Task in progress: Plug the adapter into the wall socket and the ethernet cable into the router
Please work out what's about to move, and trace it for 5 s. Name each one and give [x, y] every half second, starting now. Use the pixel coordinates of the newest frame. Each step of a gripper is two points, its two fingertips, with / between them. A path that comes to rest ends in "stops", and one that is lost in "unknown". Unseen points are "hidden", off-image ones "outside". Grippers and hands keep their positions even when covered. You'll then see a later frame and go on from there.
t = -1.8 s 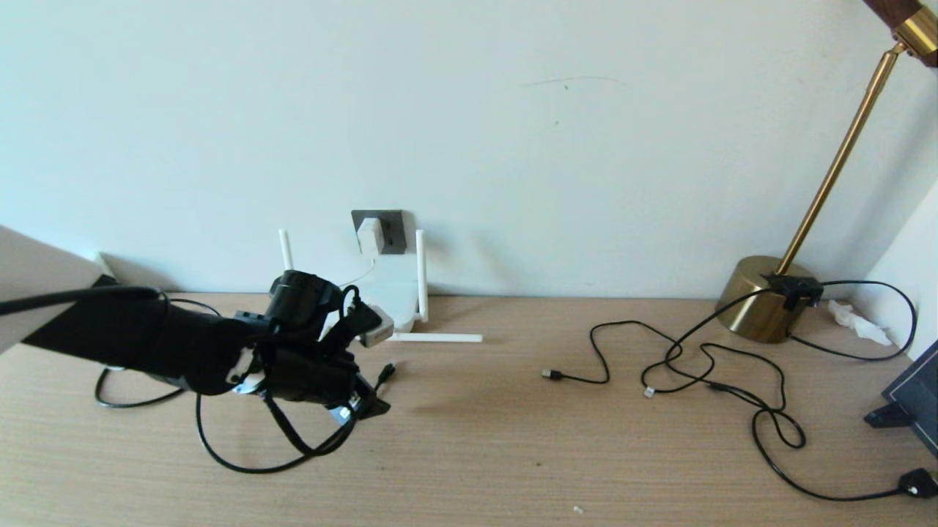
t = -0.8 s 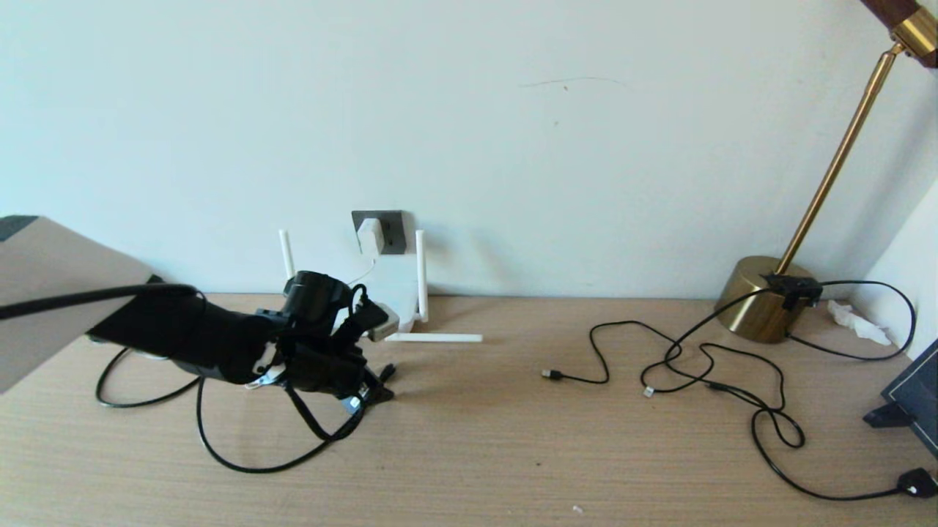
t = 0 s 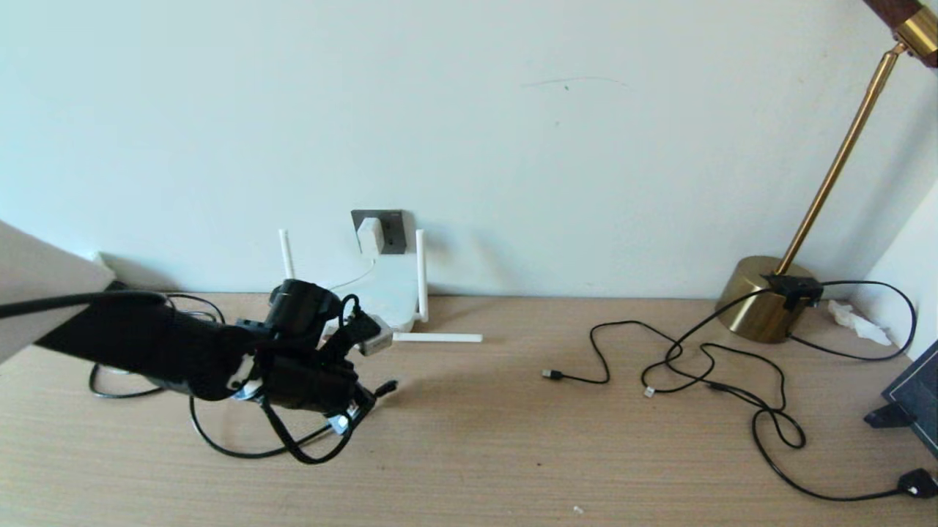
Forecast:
black ethernet cable: [224, 385] [276, 366] [311, 364] [330, 370] [347, 377] [371, 383] [379, 387] stops
robot's left gripper: [366, 394]/[367, 395] [469, 326]/[471, 328] [552, 335]/[554, 339] [588, 330]/[591, 334] [652, 387]/[653, 392] [710, 411]/[712, 416] [733, 427]/[735, 431] [747, 435]/[749, 439] [753, 442]/[754, 447] [757, 435]/[760, 445] [750, 390]/[778, 487]
robot's right gripper: outside outside outside [900, 508]/[893, 486] [842, 450]/[820, 414] [849, 451]/[799, 409] [834, 454]/[788, 411] [817, 442]/[792, 418] [802, 433]/[798, 429] [800, 437]/[796, 433] [812, 434]/[808, 432]

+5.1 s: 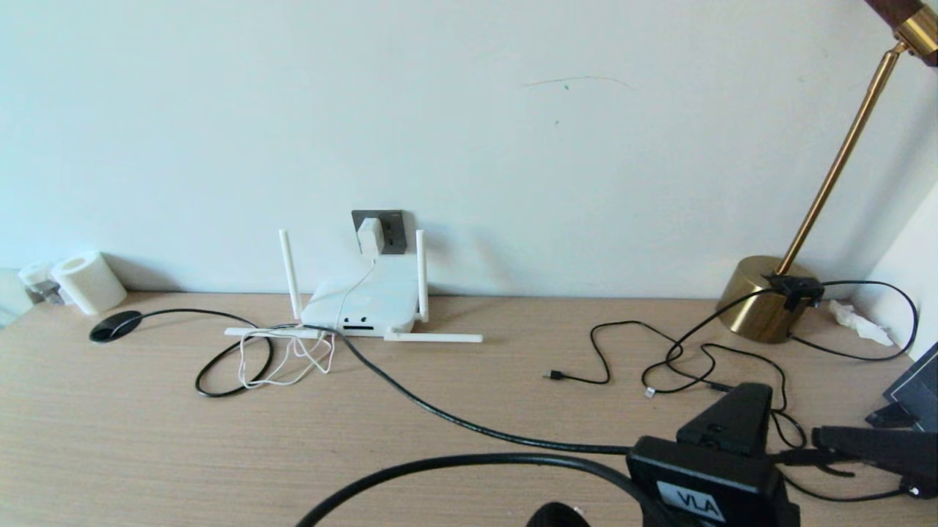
black ethernet cable: [385, 388] [386, 385] [346, 348] [313, 321] [306, 309] stops
robot's left gripper: [762, 368]/[785, 479] [728, 314]/[749, 433] [614, 238]/[641, 341] [574, 209]/[600, 308] [544, 195]/[569, 290] [540, 177]/[566, 270] [561, 190]/[583, 283] [547, 202]/[568, 294] [543, 204]/[565, 297] [547, 205]/[569, 298] [556, 231]/[567, 279]
robot's right gripper: [830, 428]/[824, 429] [828, 419]/[823, 426] [713, 335]/[712, 343] [612, 261]/[613, 270] [579, 232]/[580, 242] [572, 235]/[573, 244] [574, 240]/[575, 249] [581, 251]/[583, 260] stops

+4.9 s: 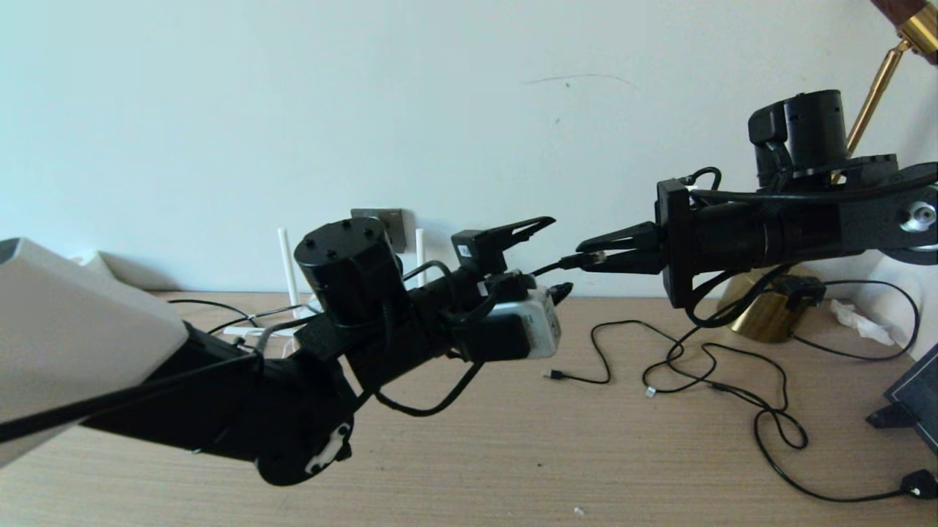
black ethernet cable: [311, 310] [307, 313] [303, 316] [272, 330] [245, 362] [234, 384] [232, 390] [231, 382] [230, 372] [229, 366] [230, 363]
robot's left gripper: [552, 222]/[567, 283] [570, 259]/[571, 263] [568, 260]/[569, 264] [481, 275]/[483, 278] [397, 328]/[400, 329] [336, 395]/[339, 395] [340, 378]/[343, 378] [340, 356]/[342, 356] [339, 349]/[342, 349] [335, 339]/[337, 339] [339, 336]/[342, 336]
robot's right gripper: [583, 246]/[585, 255] [582, 245]/[584, 254] [577, 230]/[584, 273] [610, 250]/[638, 307] [801, 366]/[813, 365] outside outside outside outside stops

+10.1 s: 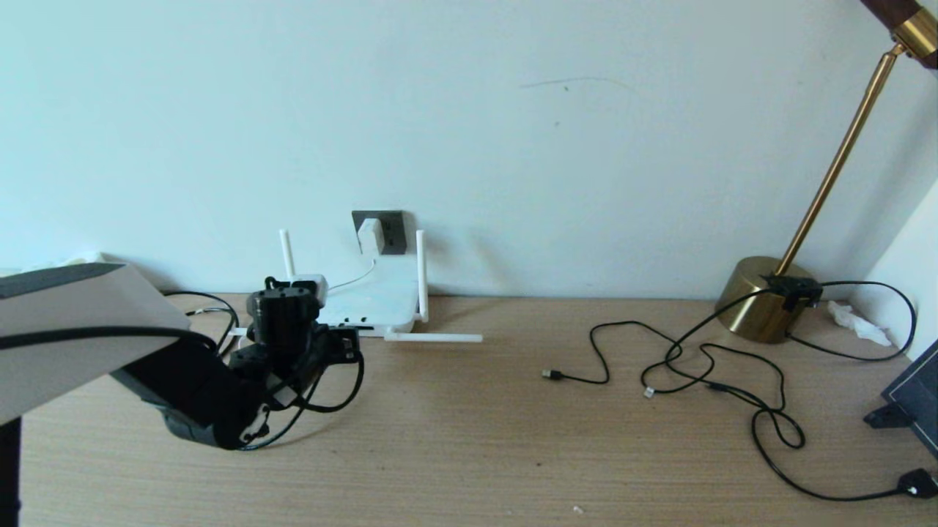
robot's left gripper: [334, 326]/[336, 326] [338, 322]/[341, 322] [339, 324]/[342, 324] [338, 324]/[341, 324] [339, 327]/[342, 327] [339, 328]/[342, 329] [340, 325]/[342, 325] [340, 326]/[343, 326] [337, 342]/[340, 343] [335, 356]/[338, 356] [337, 361]/[339, 361]

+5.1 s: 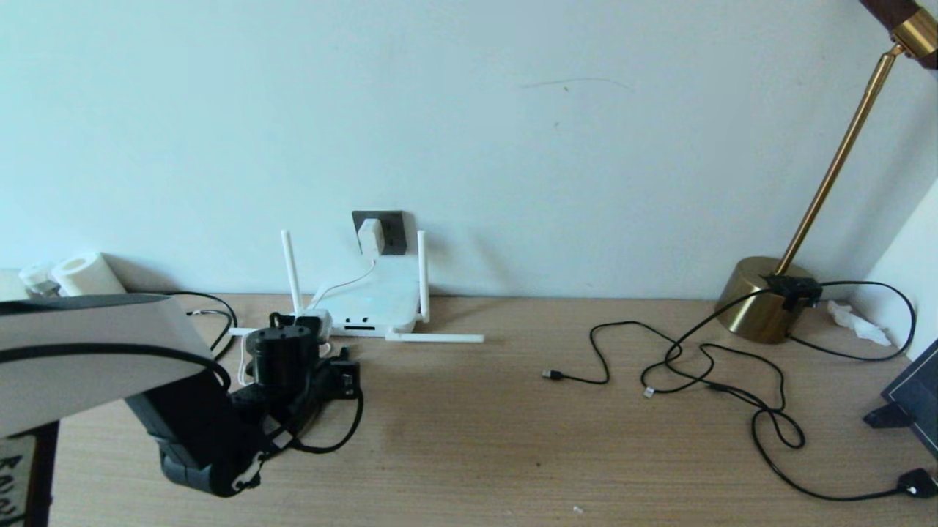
robot's left gripper: [338, 361]/[340, 362] [339, 366]/[342, 366] [339, 372]/[341, 372] [336, 379]/[339, 379] [330, 389]/[333, 389] [326, 398]/[329, 398] [330, 384]/[333, 384] [324, 367]/[327, 367] [329, 362]/[331, 362] stops

